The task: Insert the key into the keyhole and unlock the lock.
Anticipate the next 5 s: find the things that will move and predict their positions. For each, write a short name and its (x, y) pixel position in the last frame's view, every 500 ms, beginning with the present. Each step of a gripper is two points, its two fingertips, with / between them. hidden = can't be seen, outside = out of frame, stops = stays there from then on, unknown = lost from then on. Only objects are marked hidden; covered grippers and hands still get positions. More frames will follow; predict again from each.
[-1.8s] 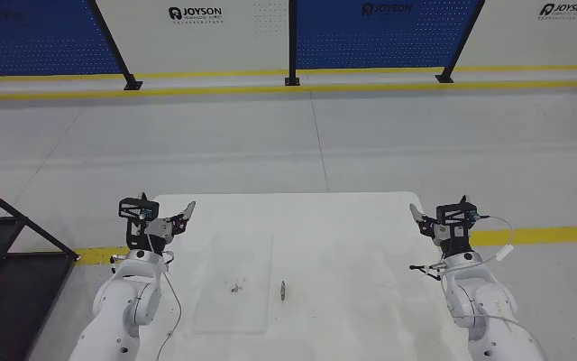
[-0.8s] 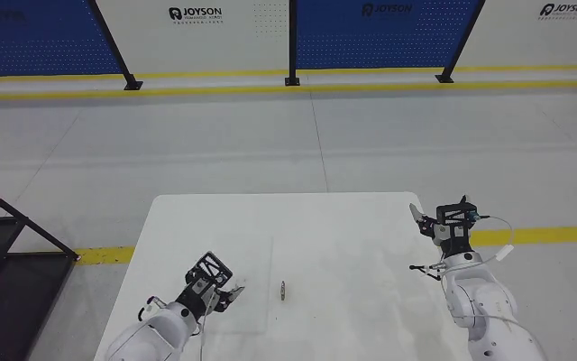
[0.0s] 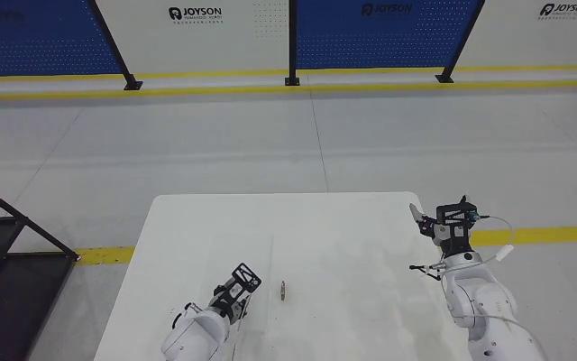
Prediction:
robot's left gripper: (230, 279)/(251, 300) (229, 279)/(247, 297) (231, 281)/(244, 293) (235, 284)/(240, 289) (237, 285)/(238, 286) (237, 284)/(237, 284) (229, 275)/(230, 276) (226, 245)/(226, 245) (221, 258)/(221, 258) stops
robot's right gripper: (405, 207)/(462, 199) (405, 207)/(462, 199) (405, 207)/(462, 199) (405, 207)/(462, 199) (405, 207)/(462, 199) (405, 207)/(462, 199) (405, 207)/(462, 199) (387, 220)/(441, 205) (300, 321)/(333, 274) (270, 319)/(304, 280) (265, 305)/(291, 281)

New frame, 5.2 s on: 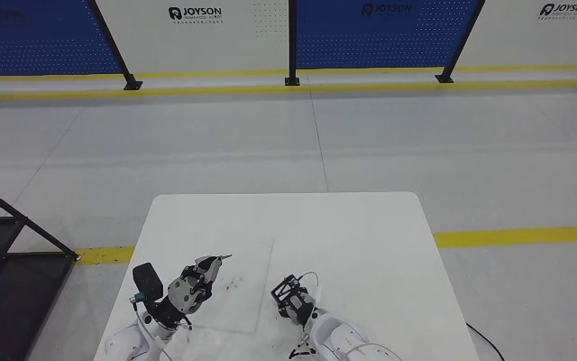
small metal key: (223, 257) (223, 256) (225, 252) (230, 258) (248, 263) (261, 266) (267, 266) (271, 266) (271, 264) stops
robot's left gripper: (221, 258)/(221, 258) (221, 258)/(221, 258) (220, 254)/(221, 255) (218, 258)/(219, 259) (225, 259)/(225, 259) (255, 267)/(255, 267) (261, 266)/(261, 266) (263, 264)/(263, 264) (263, 263)/(263, 263) (264, 262)/(264, 263) (268, 262)/(268, 262)
robot's right gripper: (269, 296)/(285, 281) (276, 287)/(277, 286) (289, 261)/(290, 260) (299, 257)/(299, 256) (296, 253)/(297, 252) (296, 260)/(296, 259) (294, 254)/(294, 254) (290, 255)/(290, 255) (290, 257)/(289, 256) (287, 257)/(287, 256) (282, 260)/(282, 259)

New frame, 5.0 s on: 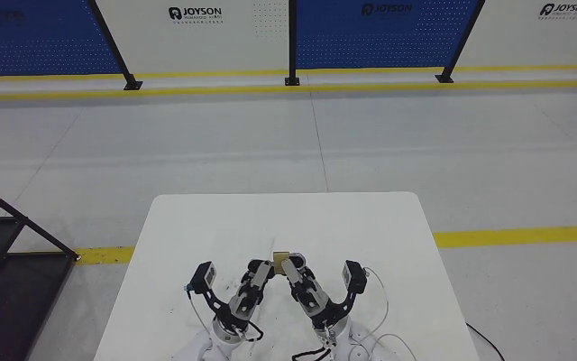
small metal key: (275, 264) (275, 264) (276, 264) (275, 264) (276, 265) (277, 267) (280, 272) stops
robot's left gripper: (268, 262)/(268, 262) (269, 255)/(267, 271) (267, 258)/(266, 272) (266, 264)/(266, 266) (267, 266)/(267, 266) (269, 268)/(269, 269) (277, 275)/(277, 276) stops

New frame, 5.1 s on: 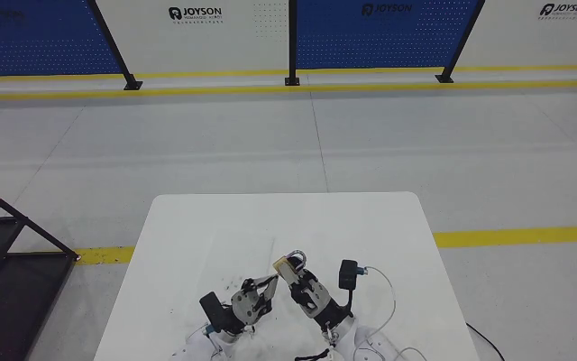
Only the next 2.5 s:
small metal key: (279, 273) (279, 272) (286, 262) hidden hidden hidden
brass padlock: (288, 265) (288, 264) (296, 255) (281, 268) (267, 280) (259, 288)
robot's left gripper: (278, 276)/(278, 277) (278, 276)/(279, 276) (250, 258)/(279, 299) (184, 261)/(219, 304) (178, 260)/(216, 301) (178, 260)/(216, 301)
robot's right gripper: (279, 263)/(280, 263) (281, 263)/(281, 262) (288, 252)/(288, 252) (242, 283)/(243, 282) (230, 294)/(249, 282) (238, 287)/(280, 261)

